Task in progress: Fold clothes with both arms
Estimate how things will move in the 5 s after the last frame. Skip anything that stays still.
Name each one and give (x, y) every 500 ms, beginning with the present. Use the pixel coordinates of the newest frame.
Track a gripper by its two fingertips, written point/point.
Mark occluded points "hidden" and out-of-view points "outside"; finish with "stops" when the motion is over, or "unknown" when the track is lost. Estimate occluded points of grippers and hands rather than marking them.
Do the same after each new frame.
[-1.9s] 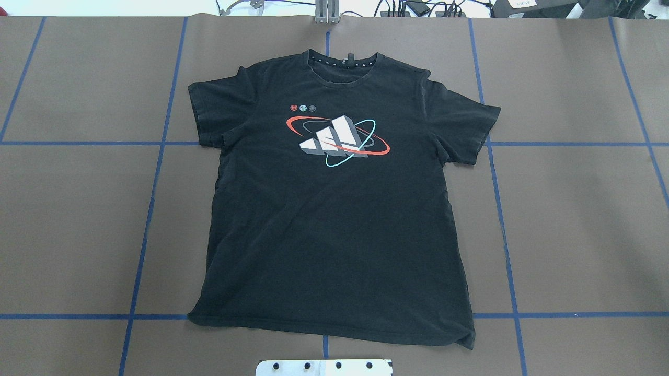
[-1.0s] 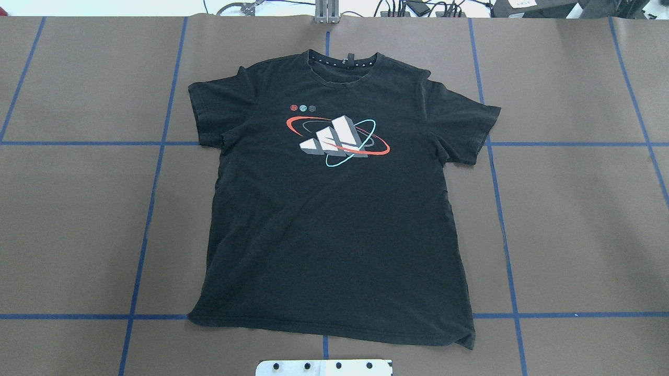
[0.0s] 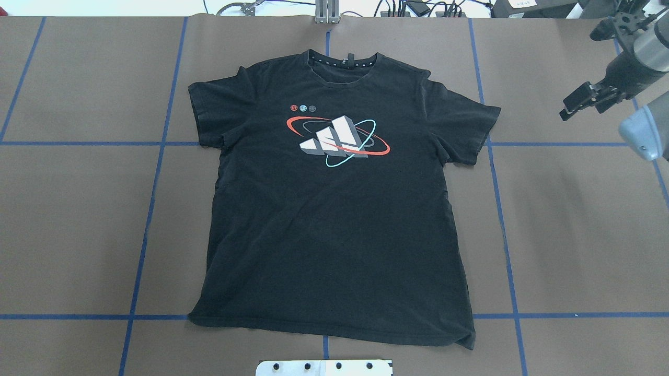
robot's left gripper: outside outside outside outside outside outside outside outside outside outside outside/(19, 86)
robot's right gripper: (561, 117)/(594, 110) (494, 103)/(528, 101) (460, 115)/(489, 112) (478, 97)/(504, 96) (487, 105)/(511, 105) (488, 111)/(501, 110) (491, 110)/(491, 110) (441, 100)/(441, 100) (391, 98)/(391, 98) (376, 92)/(377, 92) (367, 88)/(395, 94)

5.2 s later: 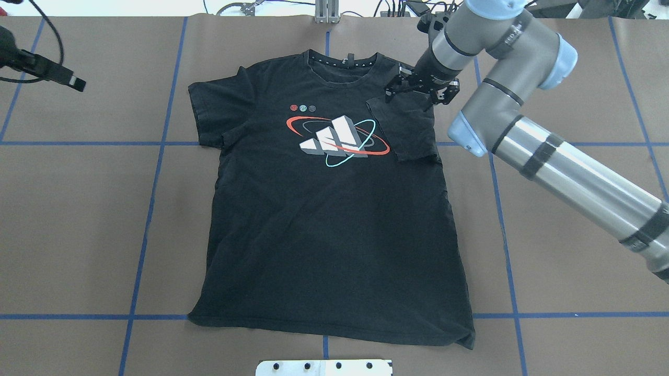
robot's left gripper: (58, 77)/(89, 87) (152, 80)/(179, 90) (171, 79)/(193, 88) (181, 82)/(196, 88) (185, 87)/(200, 93) (192, 90)/(195, 91) (186, 86)/(186, 86) (187, 91)/(187, 91) (253, 92)/(253, 92) (285, 90)/(286, 90) (282, 87)/(297, 86)
robot's right gripper: (389, 103)/(423, 111) (430, 131)/(464, 137) (446, 141)/(481, 147) stops

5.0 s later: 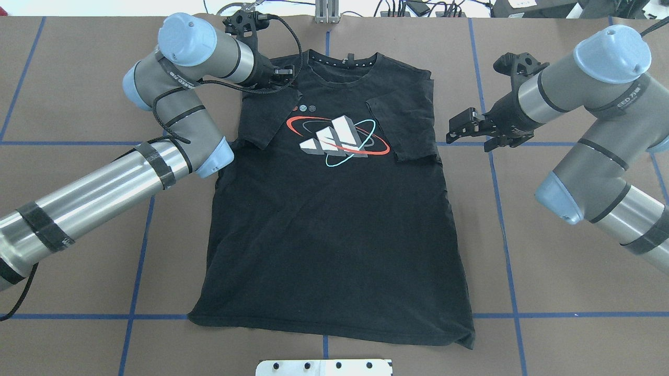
robot's left gripper: (283, 87)/(296, 86) (250, 115)/(280, 110) (231, 130)/(261, 123) (229, 131)/(259, 124) (230, 131)/(260, 122) (230, 131)/(260, 121) (230, 130)/(260, 120) (219, 136)/(248, 126) (195, 200)/(225, 184) (188, 296)/(222, 282) (180, 303)/(217, 300)
robot's right gripper: (447, 142)/(482, 149) (425, 164)/(461, 181) (430, 244)/(466, 271) (440, 294)/(471, 324) (461, 319)/(488, 345) (460, 325)/(485, 351) (462, 331)/(476, 345) (470, 339)/(472, 341) stops

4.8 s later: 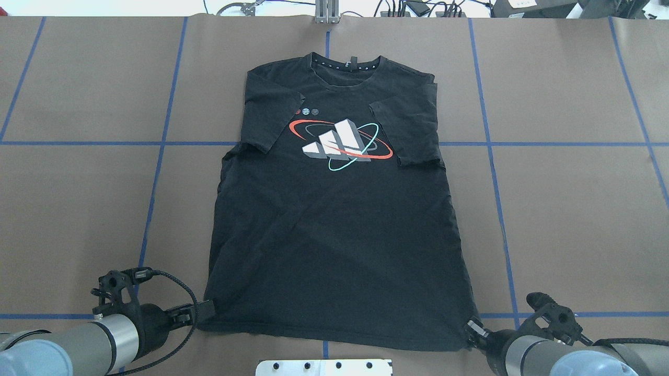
robot's left gripper: (181, 310)/(218, 303) (175, 299)/(212, 302) (183, 305)/(216, 311) (193, 304)/(214, 309) (199, 303)/(211, 306) (187, 302)/(216, 310) (191, 305)/(215, 311) (195, 307)/(213, 312) (212, 314)/(212, 314) (224, 327)/(224, 327) (224, 323)/(224, 323)
robot's right gripper: (473, 339)/(475, 341) (474, 339)/(476, 341) (474, 339)/(476, 341) (474, 339)/(476, 341) (474, 339)/(476, 340) (473, 338)/(475, 340) (473, 338)/(475, 340) (473, 338)/(475, 340) (474, 337)/(476, 339) (479, 323)/(481, 325) (494, 294)/(495, 296)

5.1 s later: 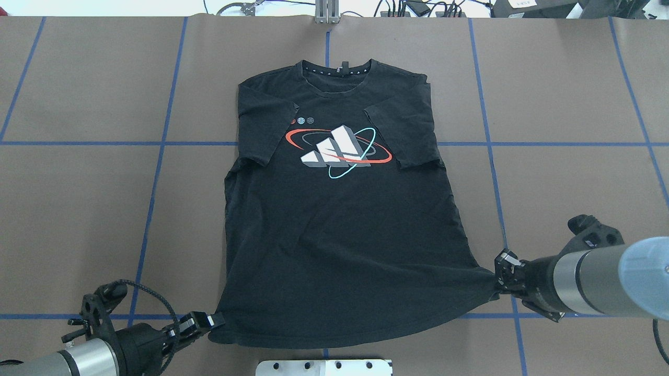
black printed T-shirt: (344, 210) (344, 184) (345, 167) (347, 151) (340, 138) (334, 133) (332, 132) stops
robot's left gripper: (223, 318)/(223, 318) (207, 272)/(207, 272) (200, 222)/(200, 221) (239, 139)/(239, 139) (223, 85)/(223, 85) (212, 87)/(213, 87) (206, 90)/(214, 77) (199, 82)/(218, 51) (201, 76)/(221, 45) stops
robot's right gripper: (499, 286)/(501, 288) (521, 240)/(523, 242) (497, 185)/(500, 186) (490, 142)/(492, 144) (477, 109)/(479, 110) (452, 89)/(454, 90) (430, 76)/(440, 82) (430, 70)/(459, 93) (441, 131)/(469, 159) (428, 168)/(456, 194) (422, 179)/(449, 203)

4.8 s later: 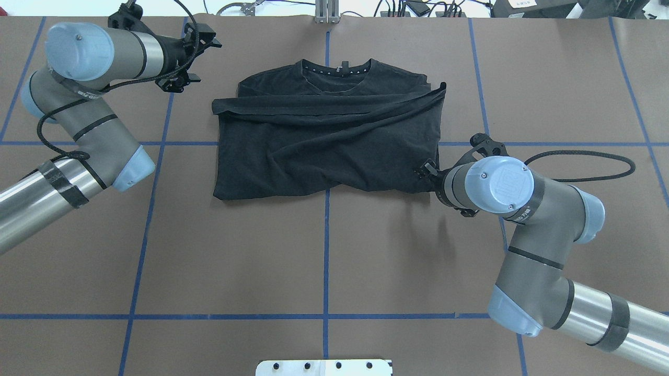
black printed T-shirt: (329, 131) (329, 131) (330, 131) (339, 137) (369, 180) (382, 222) (388, 245) (388, 245) (388, 245) (389, 245) (390, 240)
robot's left gripper: (200, 77)/(219, 45) (197, 77)/(216, 46) (195, 78)/(214, 47) (195, 77)/(214, 45) (193, 79)/(212, 46) (203, 85)/(222, 52) (222, 160)/(248, 132) (234, 212)/(262, 194) (237, 215)/(259, 202) (255, 208)/(261, 204) (249, 179)/(249, 179)
robot's right gripper: (423, 177)/(450, 202) (424, 182)/(448, 202) (433, 184)/(437, 187) (452, 188)/(453, 189) (467, 254)/(468, 255) (440, 375)/outside (427, 307)/(464, 344) (434, 257)/(472, 296) (436, 254)/(475, 293) (437, 254)/(475, 292) (439, 248)/(476, 286)

